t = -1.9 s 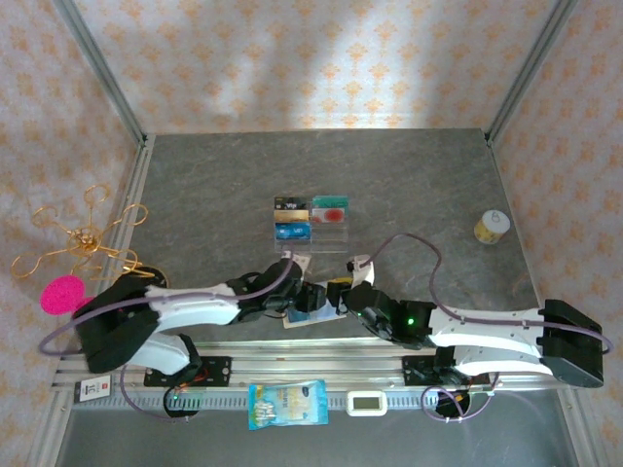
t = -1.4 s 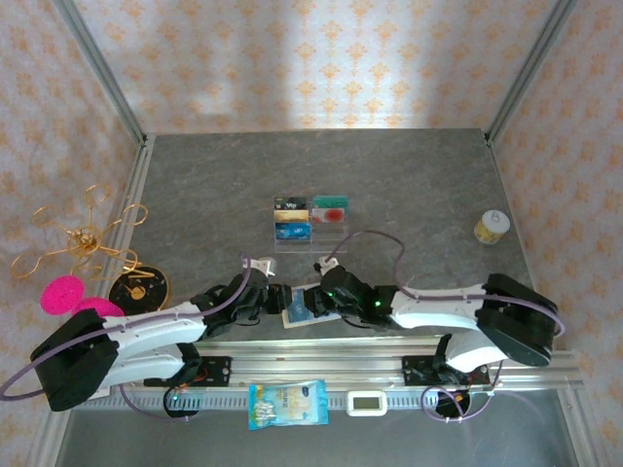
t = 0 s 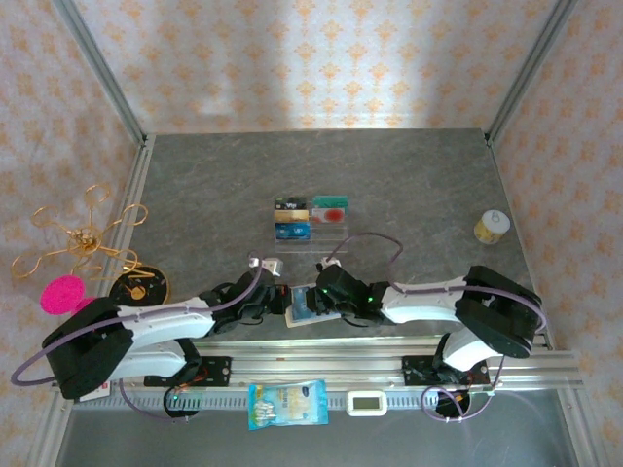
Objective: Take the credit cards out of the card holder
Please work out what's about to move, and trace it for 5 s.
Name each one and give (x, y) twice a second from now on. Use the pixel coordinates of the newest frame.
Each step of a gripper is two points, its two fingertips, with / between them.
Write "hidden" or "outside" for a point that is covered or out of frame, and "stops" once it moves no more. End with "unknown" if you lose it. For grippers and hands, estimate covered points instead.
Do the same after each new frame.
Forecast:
blue credit card: (302, 304) (302, 304) (303, 304) (303, 304) (303, 304) (304, 302) (308, 300) (311, 300) (313, 299) (315, 289) (318, 243)
robot's left gripper: (291, 293)/(291, 293) (295, 296)/(295, 296) (294, 298)/(294, 298) (295, 297)/(295, 297) (294, 298)/(294, 298) (296, 298)/(296, 298) (296, 299)/(296, 299) (304, 299)/(304, 299) (304, 298)/(304, 298) (305, 297)/(305, 297) (302, 285)/(313, 287)
robot's right gripper: (310, 296)/(316, 295) (307, 296)/(313, 296) (308, 301)/(312, 300) (317, 299)/(317, 299) (313, 304)/(316, 304) (313, 305)/(313, 305) (323, 299)/(323, 299) (318, 291)/(325, 290) (314, 292)/(320, 292) (329, 290)/(329, 290) (332, 260)/(332, 260)

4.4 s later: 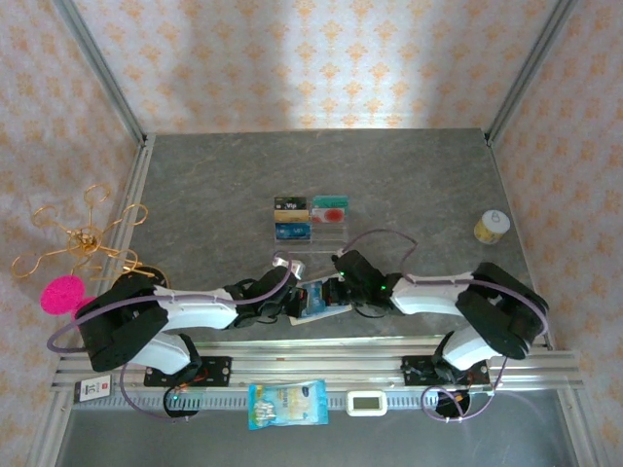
blue credit card: (314, 298) (317, 252) (320, 206) (300, 189) (303, 205) (298, 217) (294, 219) (293, 225) (292, 231) stops
robot's left gripper: (306, 297)/(306, 297) (304, 290)/(309, 291) (291, 282)/(317, 286) (290, 284)/(314, 289) (279, 274)/(299, 282) (272, 267)/(294, 276) (271, 266)/(293, 274) (270, 266)/(293, 274) (270, 266)/(293, 274) (272, 270)/(295, 275) (267, 270)/(288, 271)
robot's right gripper: (324, 291)/(324, 291) (334, 269)/(334, 269) (328, 204)/(328, 204) (297, 181)/(297, 181) (302, 201)/(302, 201) (296, 218)/(296, 218) (293, 214)/(293, 214) (291, 218)/(291, 218) (290, 219)/(292, 210) (312, 225)/(321, 221) (308, 291)/(318, 287)

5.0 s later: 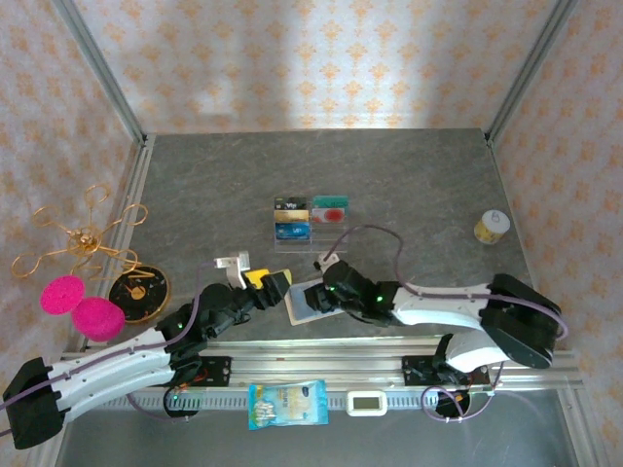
blue credit card: hidden hidden hidden (296, 302) (296, 301) (295, 300) (298, 297) (302, 296) (304, 294) stops
robot's left gripper: (268, 270)/(288, 271) (260, 270)/(280, 267) (266, 272)/(279, 270) (287, 284)/(287, 284) (323, 290)/(324, 291) (298, 282)/(301, 282) (284, 291)/(284, 291) (291, 287)/(291, 287) (293, 288)/(293, 288) (292, 288)/(292, 288) (298, 293)/(298, 293)
robot's right gripper: (308, 291)/(318, 286) (292, 299)/(302, 293) (302, 294)/(302, 294) (305, 287)/(305, 286) (328, 275)/(336, 275) (316, 288)/(323, 286) (297, 295)/(304, 293) (304, 289)/(311, 288) (309, 288)/(315, 287) (313, 286)/(321, 285) (328, 270)/(328, 270)

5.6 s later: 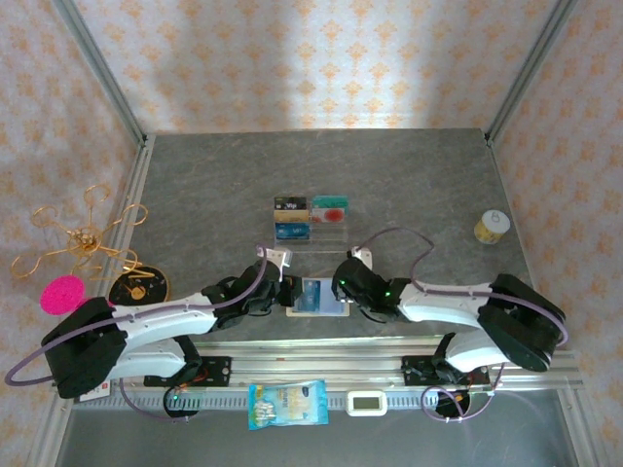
blue credit card: (310, 296) (309, 296) (309, 296) (311, 294) (314, 294) (318, 293) (314, 275) (308, 244) (301, 213) (294, 217) (293, 227)
robot's left gripper: (300, 281)/(302, 281) (302, 284)/(302, 284) (297, 290)/(297, 290) (300, 290)/(300, 290) (300, 289)/(300, 289) (307, 293)/(307, 293) (311, 292)/(311, 292) (304, 283)/(316, 286) (283, 266)/(310, 268) (273, 259)/(299, 260) (262, 248)/(289, 248)
robot's right gripper: (337, 280)/(343, 281) (315, 291)/(321, 291) (316, 292)/(322, 293) (318, 291)/(318, 291) (326, 289)/(326, 289) (327, 291)/(327, 291) (326, 290)/(326, 290) (338, 262)/(338, 262) (311, 204)/(311, 204) (299, 218)/(299, 218) (294, 220)/(294, 220)

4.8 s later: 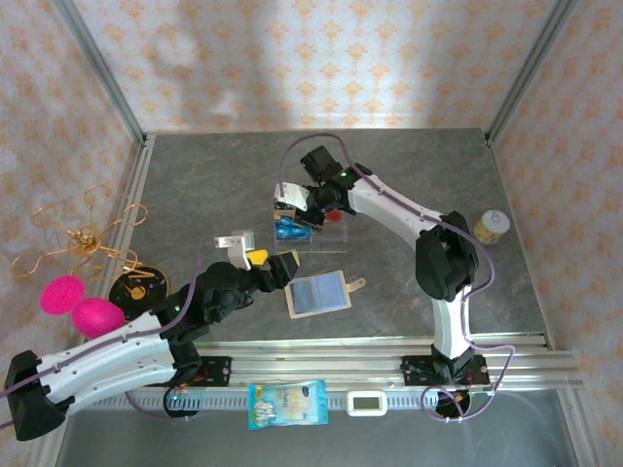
robot's left gripper: (266, 251)/(294, 252) (260, 247)/(289, 248) (260, 247)/(289, 248) (261, 247)/(288, 248) (263, 252)/(289, 251) (268, 257)/(291, 256) (269, 261)/(291, 259) (276, 269)/(288, 268) (288, 286)/(288, 286) (321, 294)/(327, 296) (300, 283)/(310, 284)
robot's right gripper: (295, 220)/(295, 220) (295, 221)/(295, 221) (295, 226)/(295, 221) (290, 221)/(293, 212) (307, 274)/(315, 269) (297, 296)/(305, 290) (296, 294)/(296, 294) (303, 294)/(303, 294) (305, 291)/(308, 290) (326, 274)/(334, 273) (330, 275)/(336, 274)

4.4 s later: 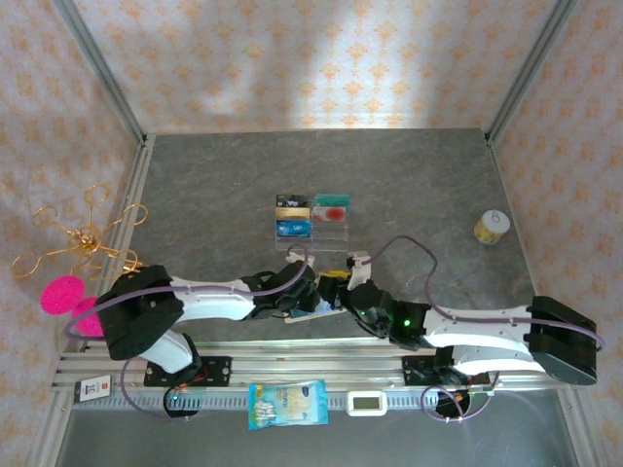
blue credit card: (300, 303) (300, 302) (299, 301) (299, 301) (301, 300) (304, 298) (305, 299) (305, 298) (306, 297) (307, 297) (309, 285)
robot's left gripper: (314, 292)/(318, 293) (309, 286)/(322, 288) (285, 292)/(285, 292) (285, 293)/(285, 293) (287, 292)/(287, 292) (290, 287)/(290, 287) (287, 282)/(287, 282) (294, 294)/(294, 294) stops
robot's right gripper: (321, 275)/(329, 273) (333, 274)/(338, 274) (300, 295)/(308, 293) (296, 302)/(304, 300) (303, 298)/(312, 296) (308, 290)/(315, 289) stops

